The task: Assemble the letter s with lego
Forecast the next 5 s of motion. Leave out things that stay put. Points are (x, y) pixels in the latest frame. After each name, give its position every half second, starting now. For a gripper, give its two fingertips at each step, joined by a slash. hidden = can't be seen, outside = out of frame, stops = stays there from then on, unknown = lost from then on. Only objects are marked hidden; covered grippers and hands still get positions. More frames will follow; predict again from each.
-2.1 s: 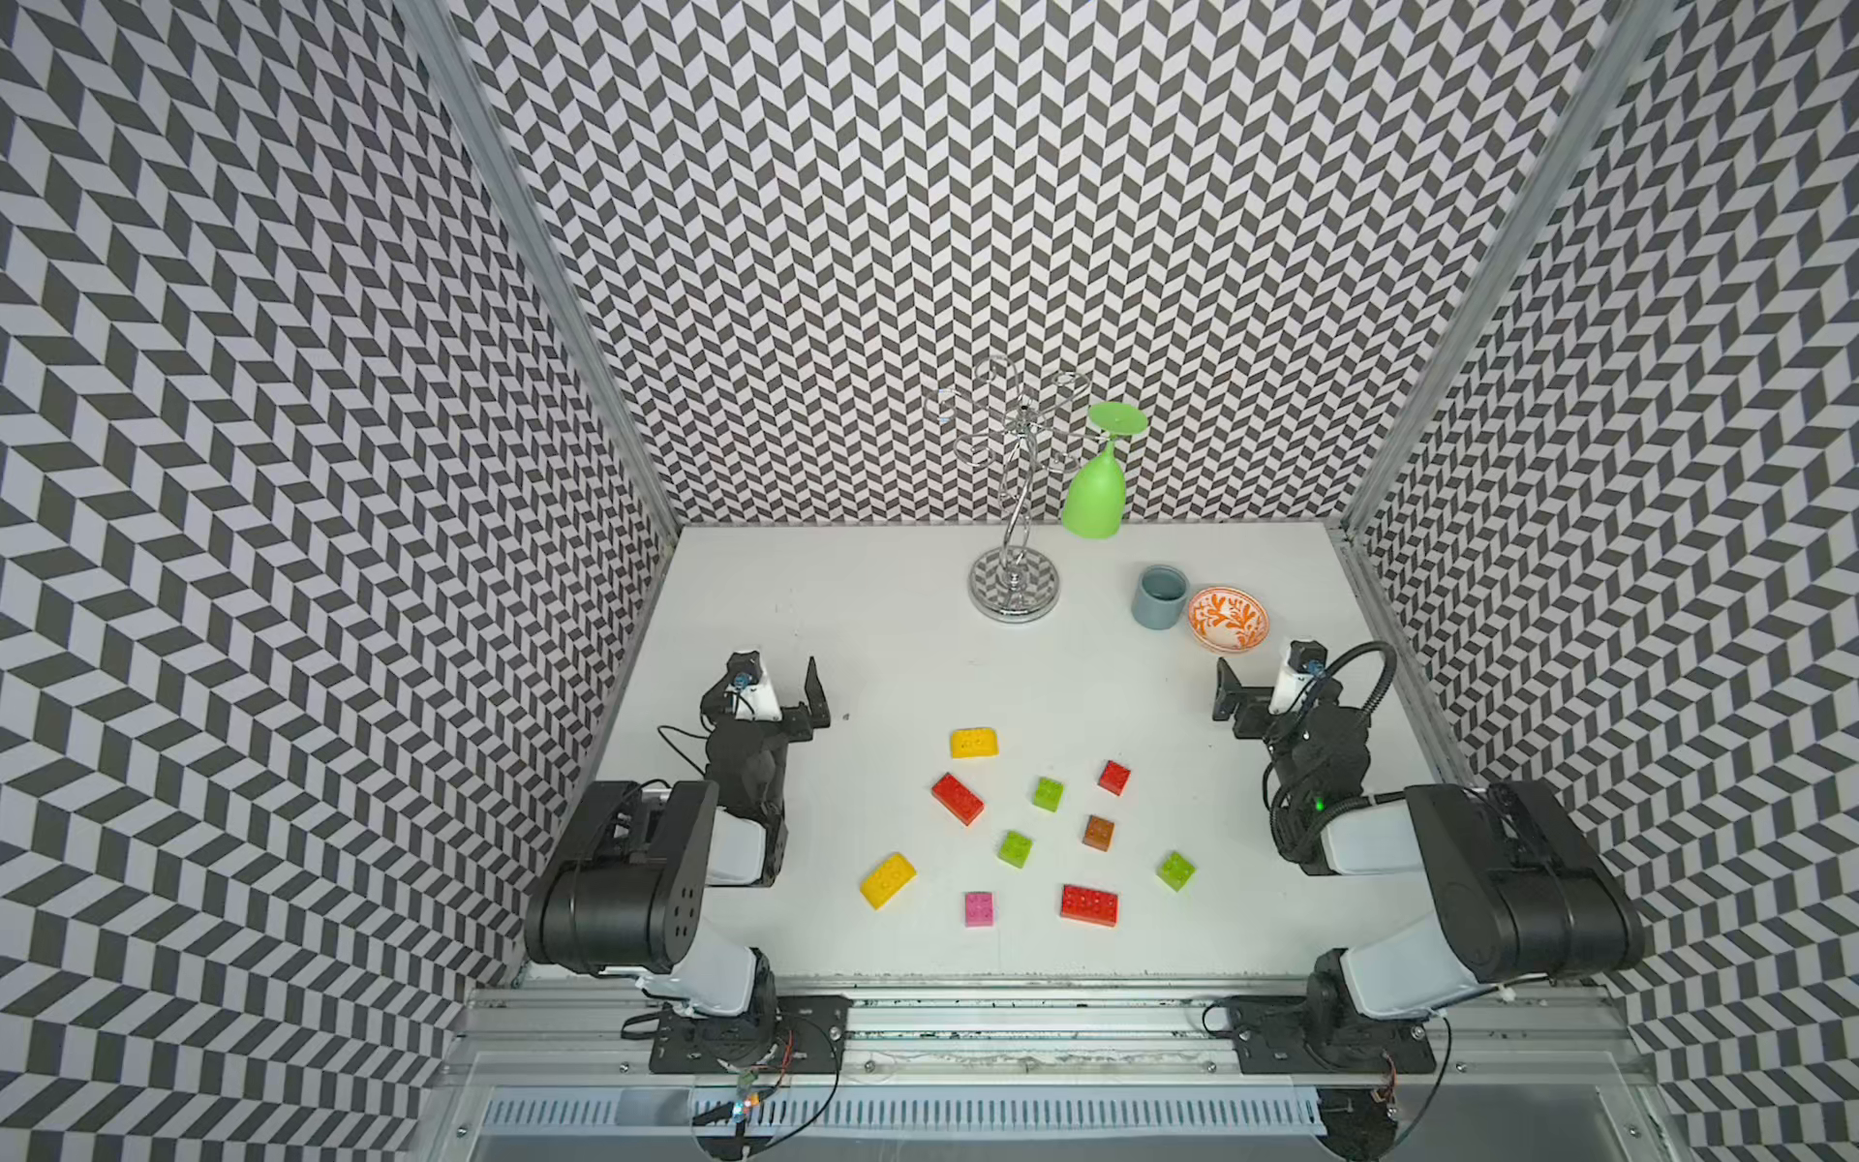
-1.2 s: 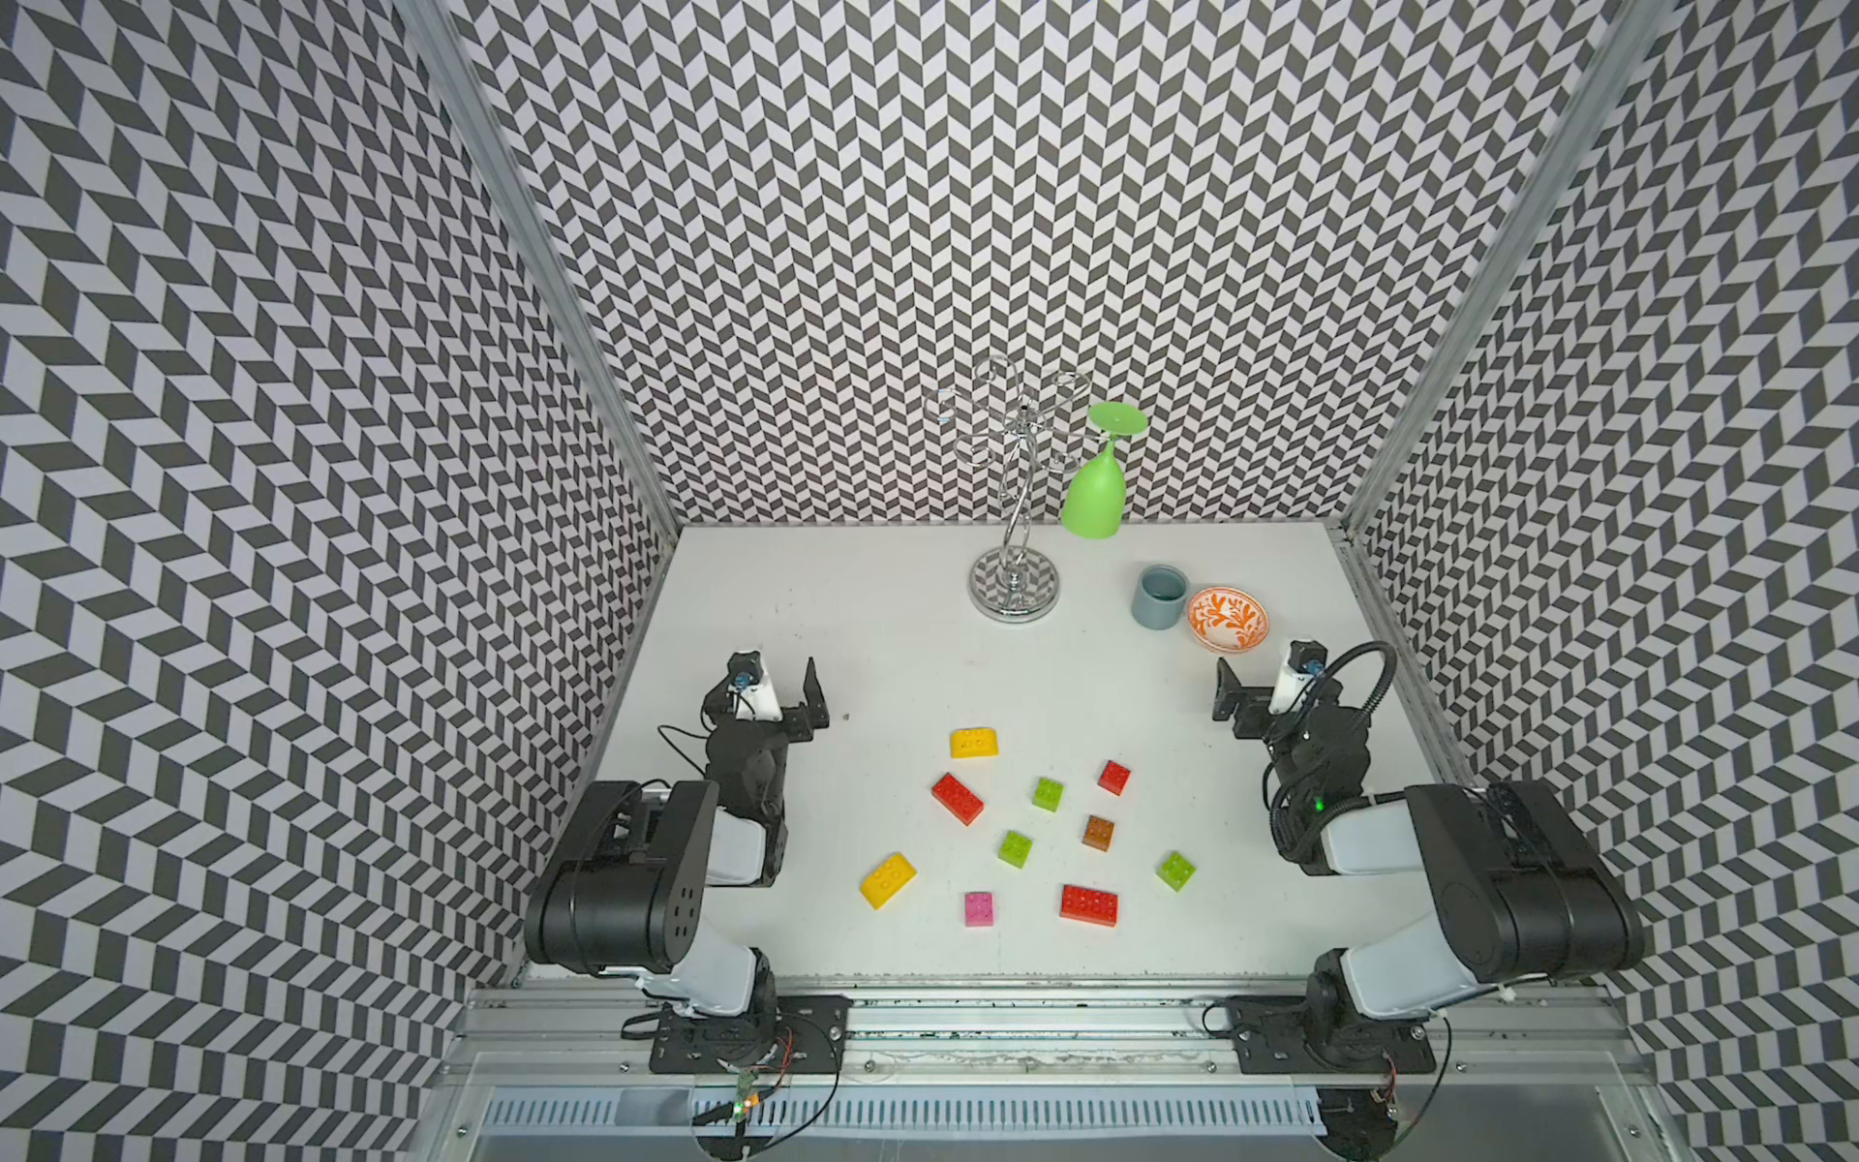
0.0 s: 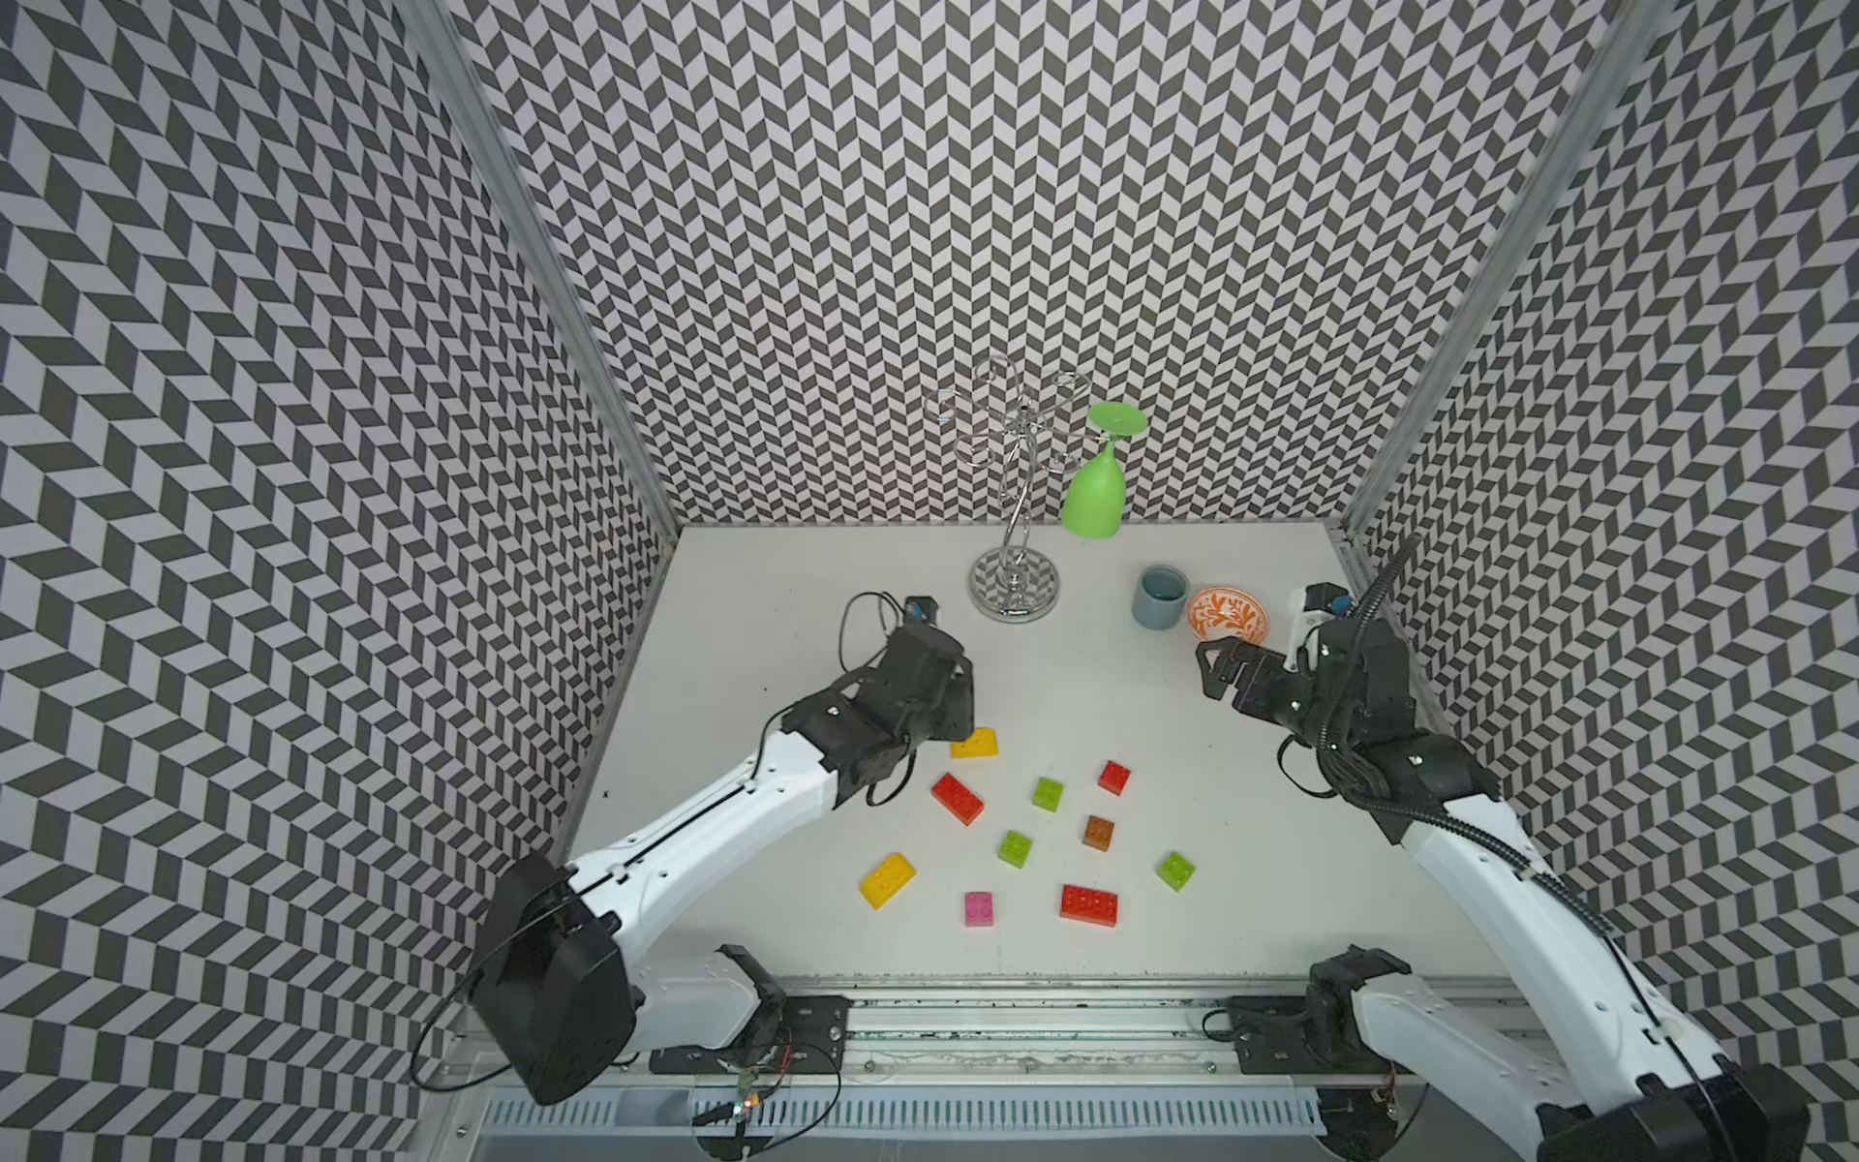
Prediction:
left gripper: (967, 729)/(935, 726) (1002, 787)/(964, 764) (985, 825)/(950, 799) (973, 830)/(940, 805) (974, 825)/(941, 805) (976, 821)/(947, 800) (976, 817)/(963, 788) (979, 784)/(976, 750) (908, 746)/(904, 712) (866, 745)/(860, 713) (869, 747)/(863, 715)
right gripper: (1205, 691)/(1200, 645) (1205, 747)/(1182, 697) (1203, 755)/(1176, 706) (1203, 757)/(1176, 708) (1203, 758)/(1176, 709) (1204, 755)/(1180, 706) (1208, 747)/(1188, 701) (1153, 760)/(1136, 721) (1075, 789)/(1067, 752) (1042, 804)/(1043, 766) (1038, 806)/(1045, 774)

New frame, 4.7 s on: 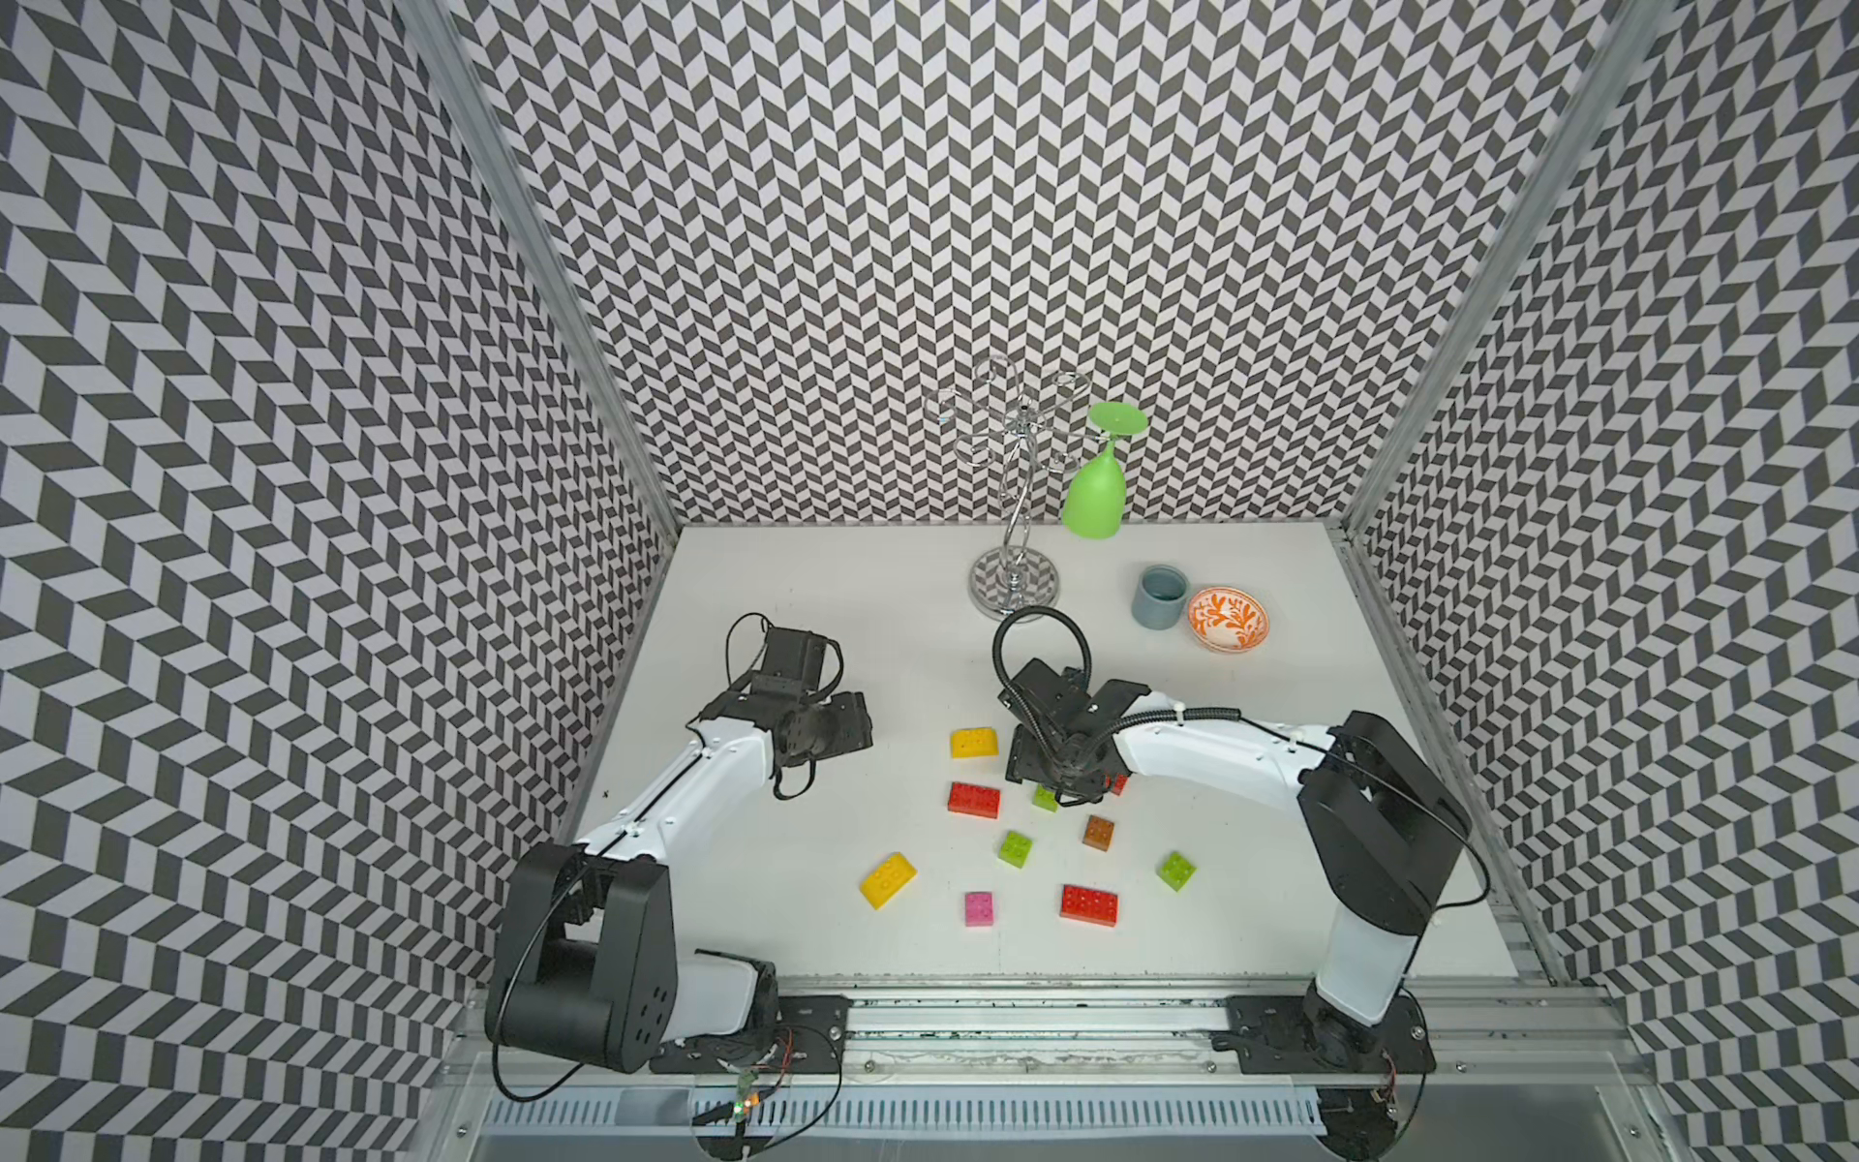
long red lego brick: (973, 799) (973, 799) (973, 799) (973, 799) (973, 799) (973, 799) (973, 799) (973, 799) (983, 787) (1017, 760) (1026, 759)
right gripper: (1034, 805)/(1040, 767) (1040, 808)/(1049, 779) (1032, 806)/(1038, 776) (1024, 805)/(1028, 773) (979, 805)/(985, 773) (981, 810)/(987, 778) (982, 810)/(988, 779) (984, 810)/(988, 779) (995, 798)/(998, 766) (1029, 772)/(1029, 742) (1038, 769)/(1038, 740)

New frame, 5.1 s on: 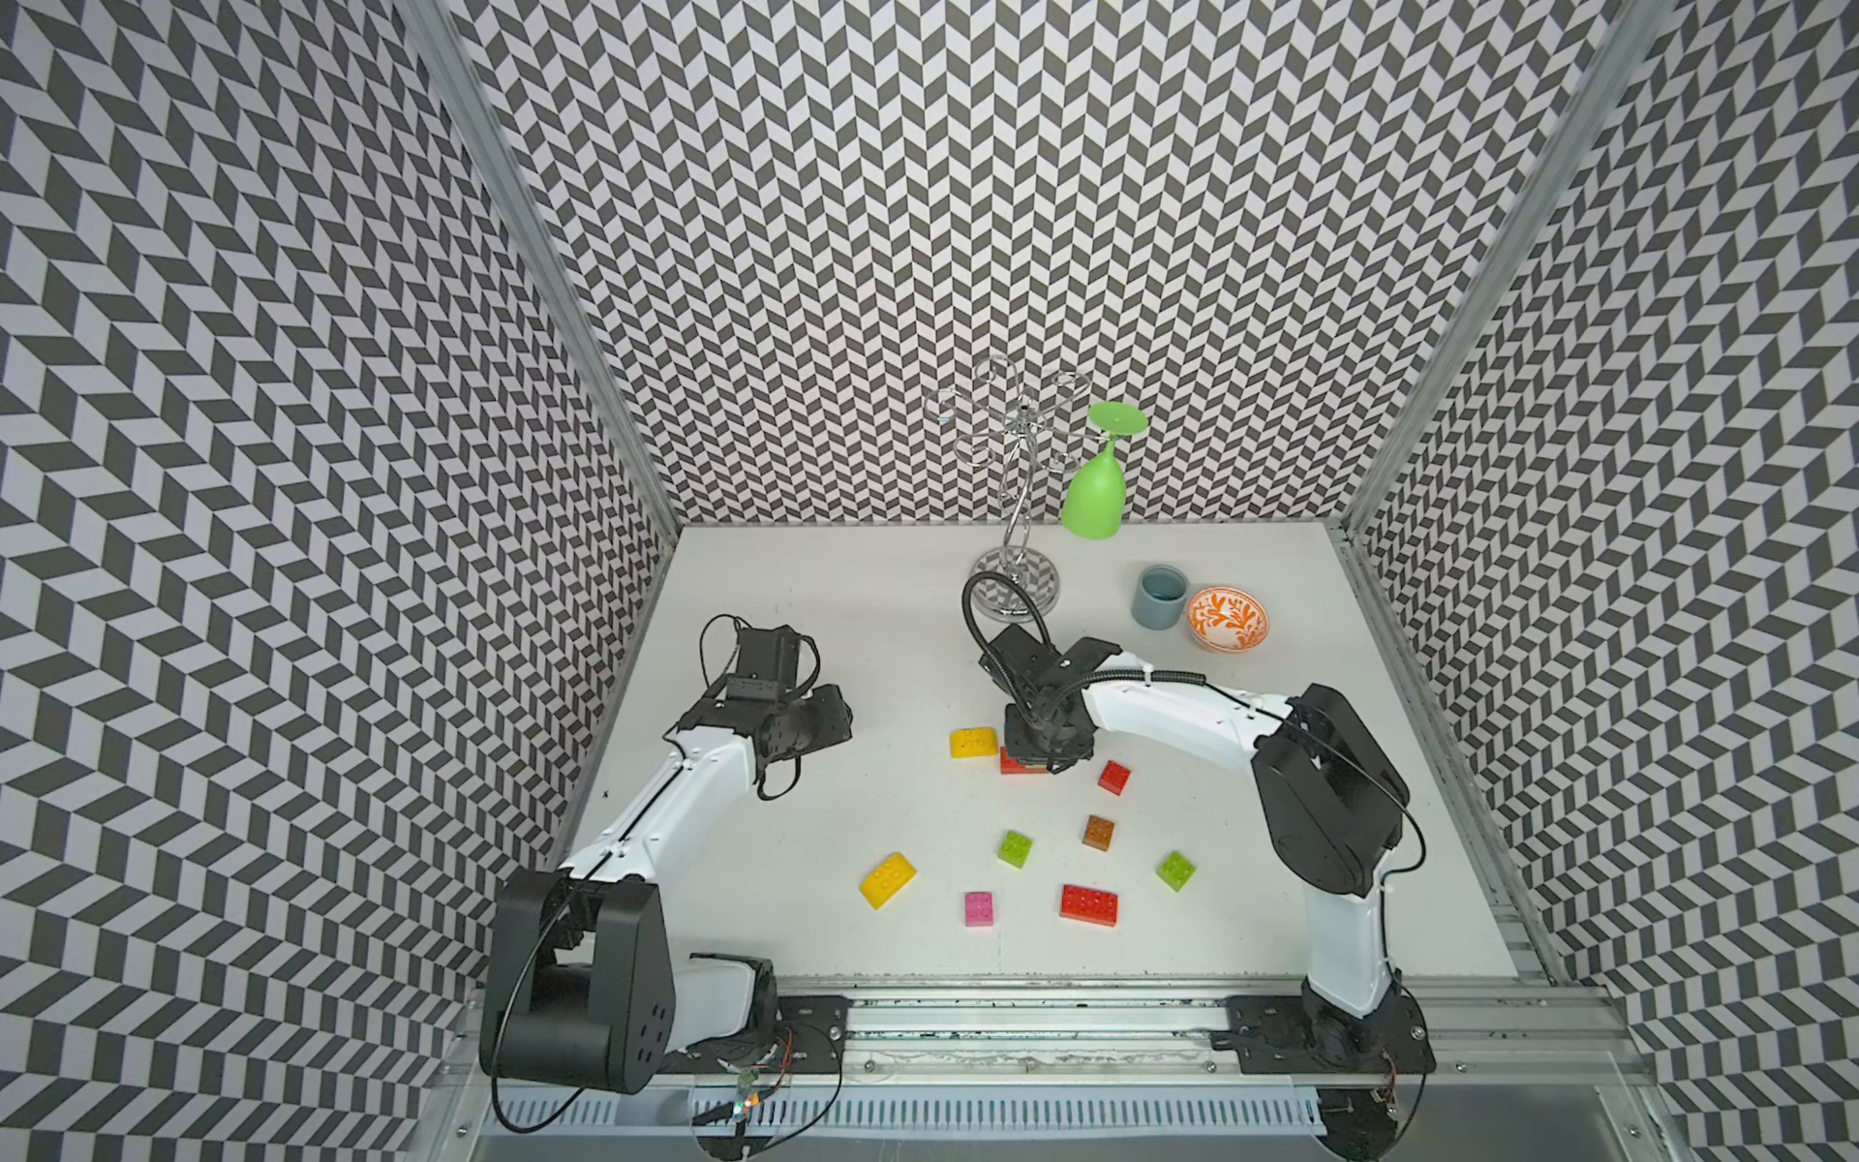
right gripper: (1037, 770)/(1037, 741) (1034, 770)/(1034, 732) (1097, 782)/(1095, 742) (1070, 838)/(1072, 797) (1018, 856)/(1028, 820) (1006, 861)/(1019, 828) (1007, 856)/(1018, 826) (1012, 843)/(1017, 812) (1057, 840)/(1058, 802) (1101, 850)/(1104, 812) (1134, 866)/(1143, 833)

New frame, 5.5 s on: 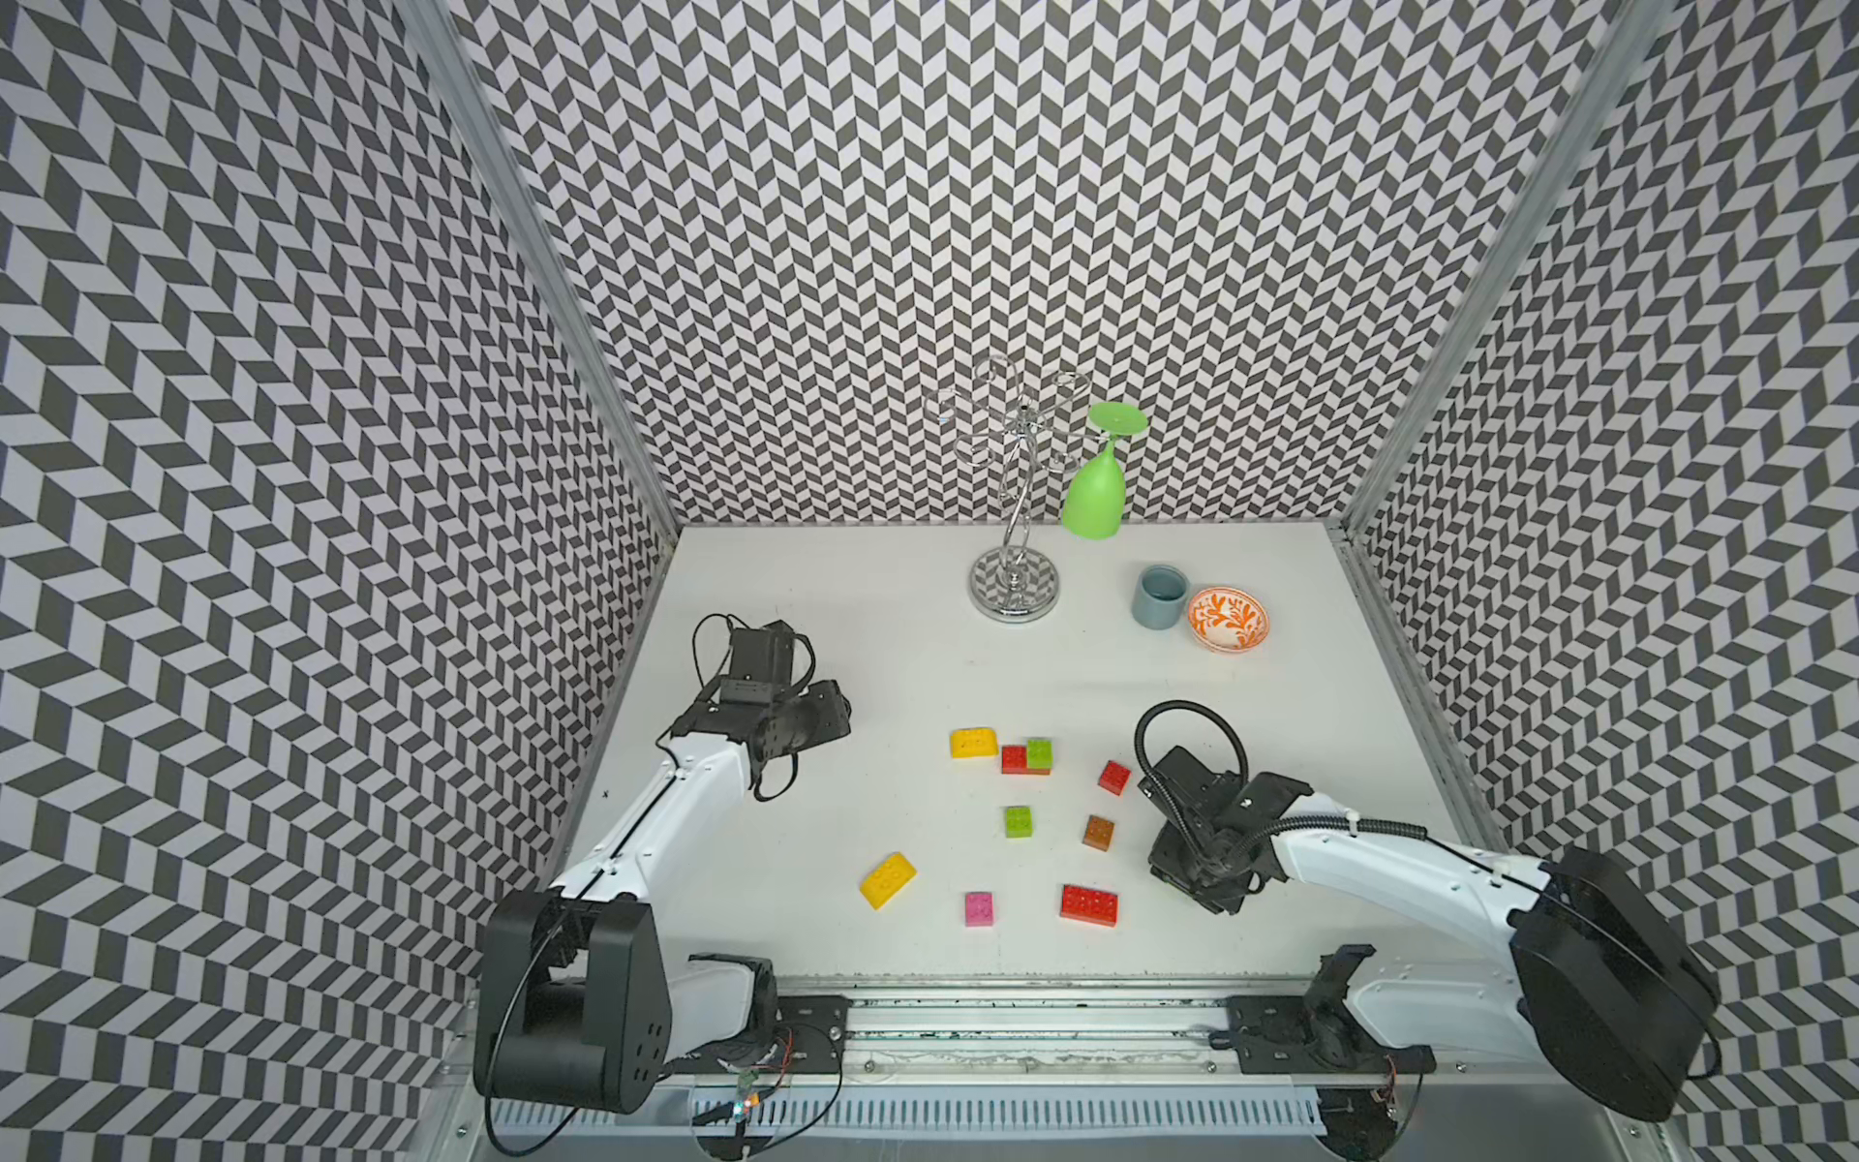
small green lego brick: hidden hidden (1150, 834) hidden hidden hidden hidden hidden (1008, 813) stops
right gripper: (1168, 883)/(1182, 854) (1158, 866)/(1169, 837) (1149, 849)/(1156, 820) (1033, 810)/(1035, 781) (1005, 820)/(1005, 791) (1005, 827)/(1005, 797) (1005, 829)/(1005, 798) (1005, 831)/(1005, 799) (989, 798)/(982, 759) (1027, 806)/(1018, 763) (1028, 826)/(1022, 783)

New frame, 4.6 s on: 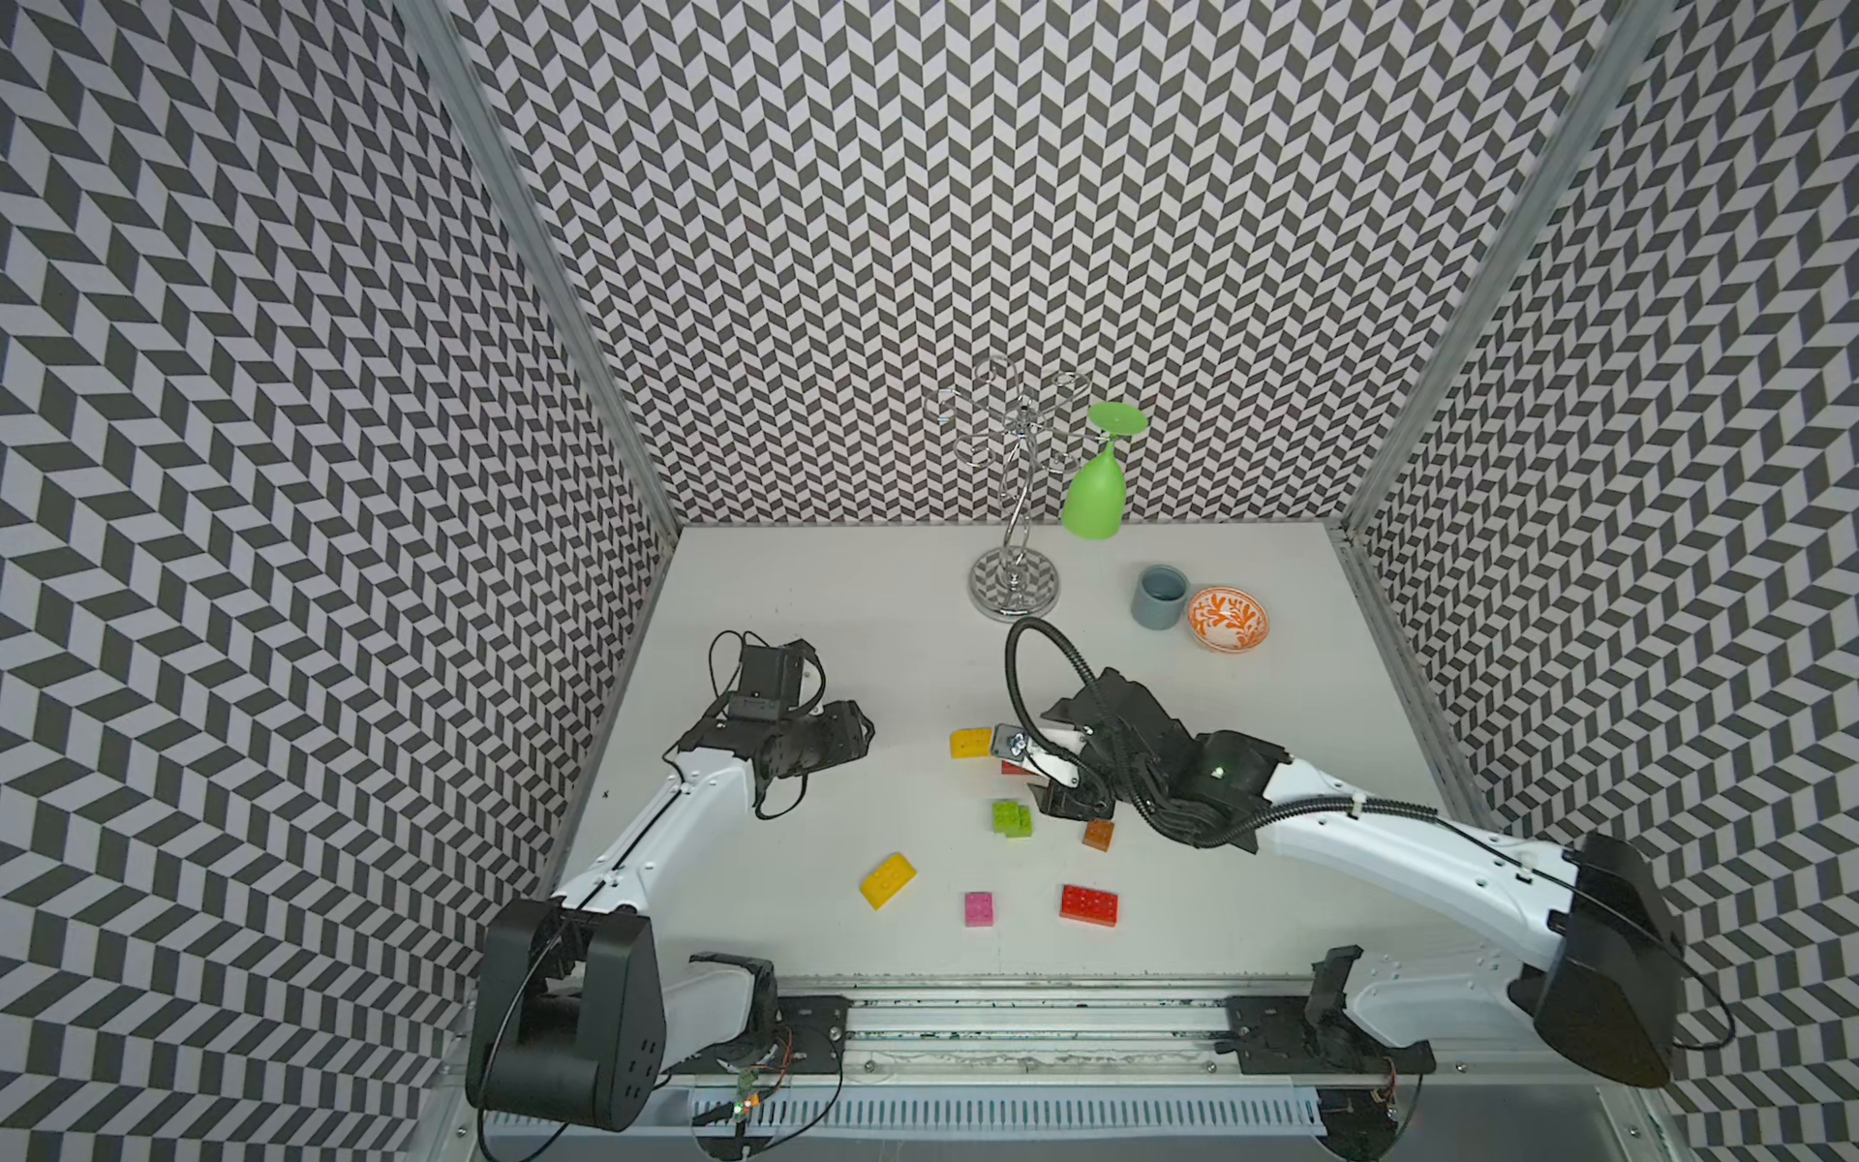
small green lego brick: (1014, 822) (1014, 822) (1014, 822) (1014, 822) (1013, 818) (1008, 784) (1025, 727) (1022, 741) stops
small green lego brick: (1008, 813) (1008, 813) (1008, 813) (1007, 814) (1004, 812) (999, 778) (1016, 718) (1014, 735) stops
right gripper: (1037, 810)/(1028, 767) (1026, 830)/(1021, 787) (1019, 842)/(1017, 802) (1014, 841)/(1011, 803) (1013, 833)/(1010, 801) (1008, 798)/(1008, 766) (1025, 738)/(1025, 706) (1025, 752)/(1025, 720) stops

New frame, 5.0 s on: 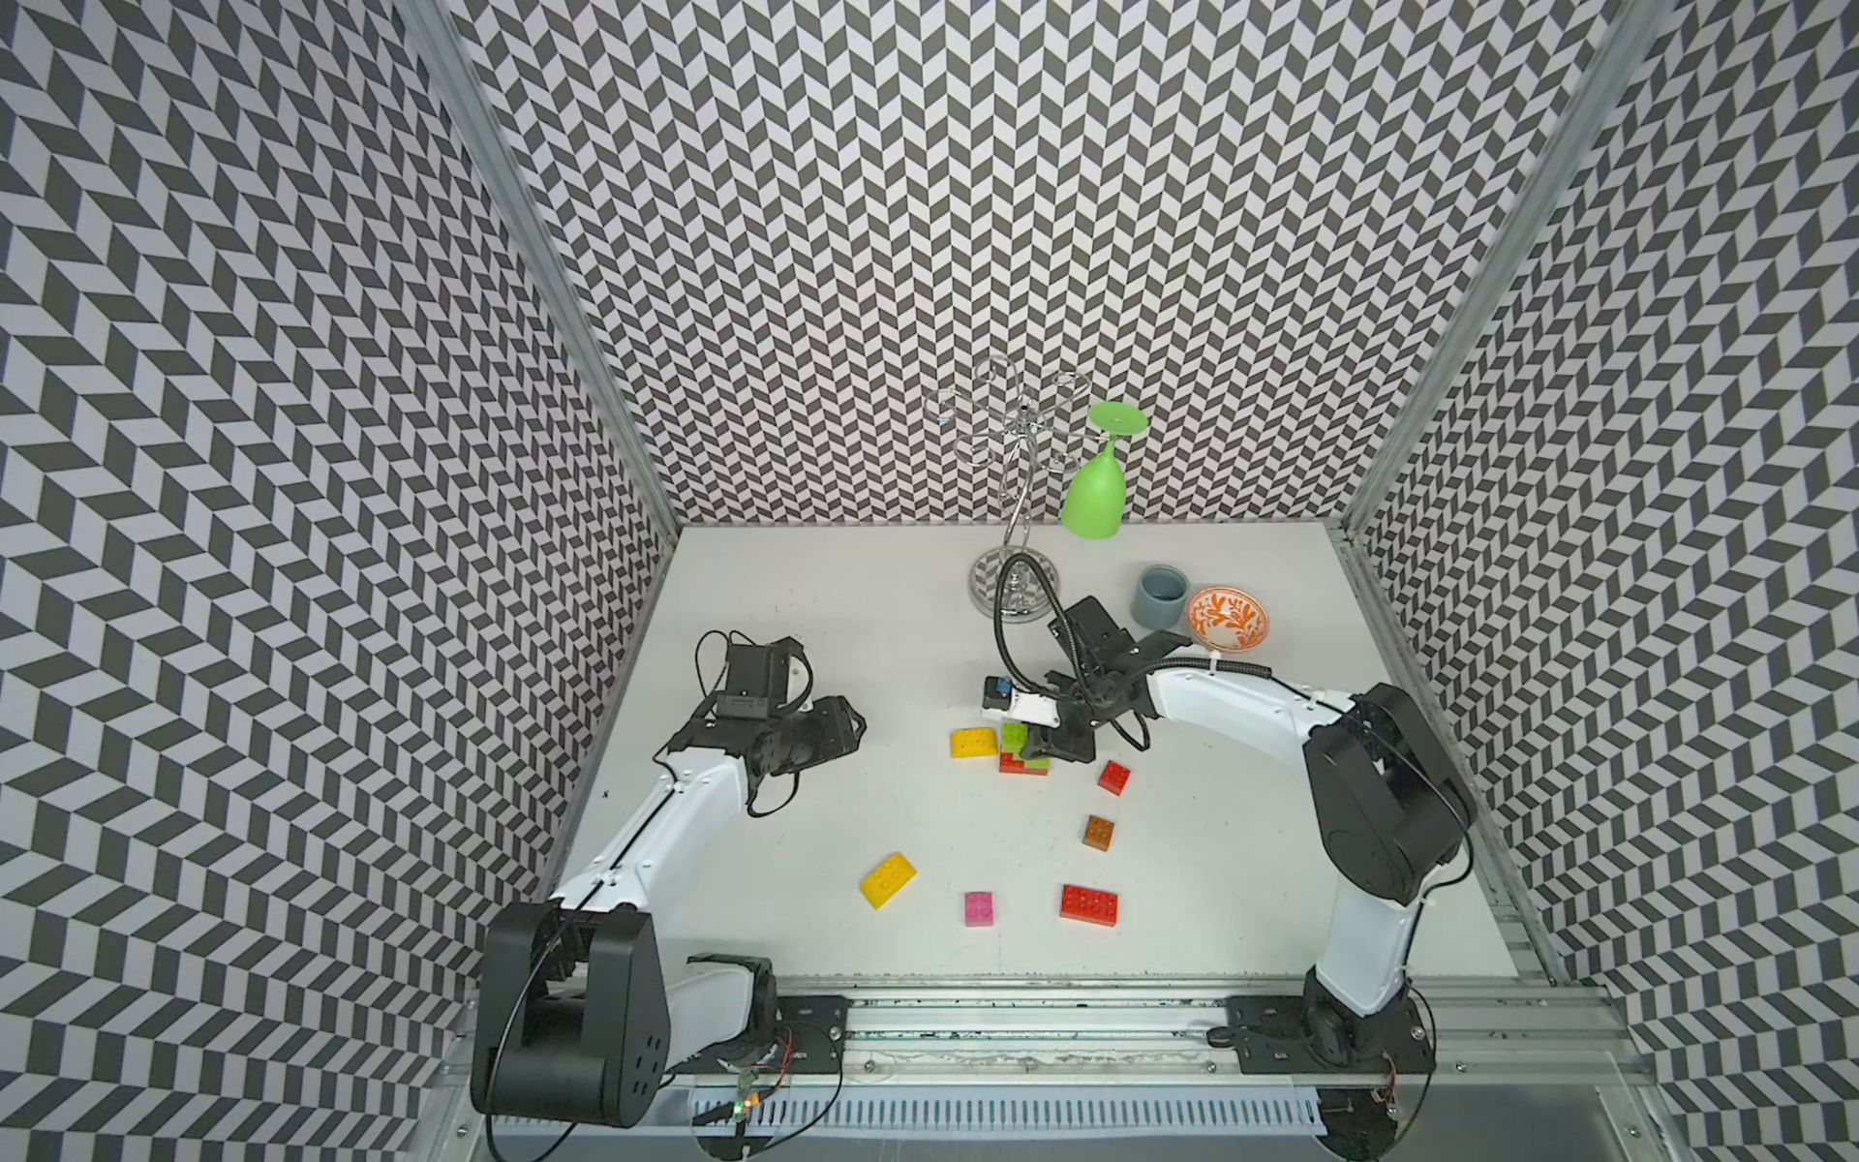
right gripper: (1022, 755)/(1022, 723) (1019, 755)/(1025, 723) (1019, 755)/(1025, 723) (1022, 751)/(1025, 719) (1025, 754)/(1028, 719) (1025, 767)/(1026, 722) (945, 861)/(935, 818) (914, 895)/(894, 858) (902, 896)/(886, 865) (901, 905)/(893, 876) (912, 889)/(903, 860)

